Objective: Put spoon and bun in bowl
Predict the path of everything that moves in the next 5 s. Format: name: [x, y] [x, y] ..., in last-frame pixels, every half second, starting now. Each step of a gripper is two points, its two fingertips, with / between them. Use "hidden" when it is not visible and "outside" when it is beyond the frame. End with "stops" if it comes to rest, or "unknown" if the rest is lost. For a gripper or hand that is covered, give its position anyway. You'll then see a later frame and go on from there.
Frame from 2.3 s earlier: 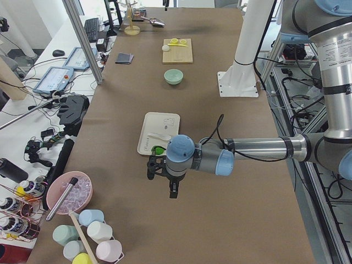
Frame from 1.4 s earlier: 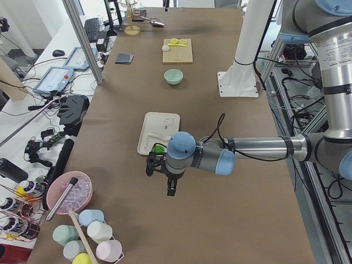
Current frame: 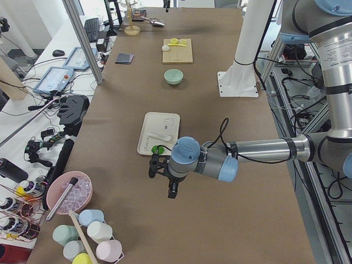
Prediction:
white spoon: [160, 136] [160, 136] hidden hidden hidden [160, 136] [160, 136] [160, 136] [160, 130] [161, 111] [161, 88]
left gripper (near arm): [171, 198]/[172, 195] [171, 197]/[172, 194] [167, 189]/[168, 186] [163, 180]/[164, 177] [156, 164]/[156, 162] [146, 141]/[147, 139] [150, 140]/[150, 137] [153, 139]/[154, 136] [153, 132]/[154, 130] [156, 112]/[156, 110] [159, 89]/[159, 87]
right gripper (far arm): [167, 12]/[167, 11] [168, 14]/[168, 12] [168, 15]/[168, 14] [167, 17]/[167, 16] [167, 22]/[167, 21] [167, 32]/[167, 30] [167, 35]/[167, 34] [167, 39]/[167, 38] [167, 41]/[167, 39] [167, 43]/[167, 42] [167, 46]/[167, 44]

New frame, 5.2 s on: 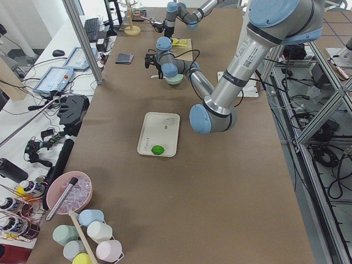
white spoon: [162, 78] [168, 72] [170, 76] hidden hidden hidden [169, 78] stops
left gripper (near arm): [161, 79]/[161, 77] [168, 73]/[168, 72] [170, 77]/[171, 76] [163, 87]/[163, 85] [153, 97]/[153, 95] [151, 104]/[152, 102] [147, 133]/[148, 131] [150, 165]/[151, 163] [168, 200]/[169, 197] [175, 205]/[175, 203] [177, 205]/[177, 202]
right gripper (far arm): [167, 47]/[167, 45] [167, 49]/[167, 47] [168, 52]/[168, 50] [173, 61]/[173, 59] [179, 71]/[179, 69] [175, 66]/[175, 64] [168, 43]/[168, 42] [167, 25]/[167, 23] [171, 14]/[171, 13] stops

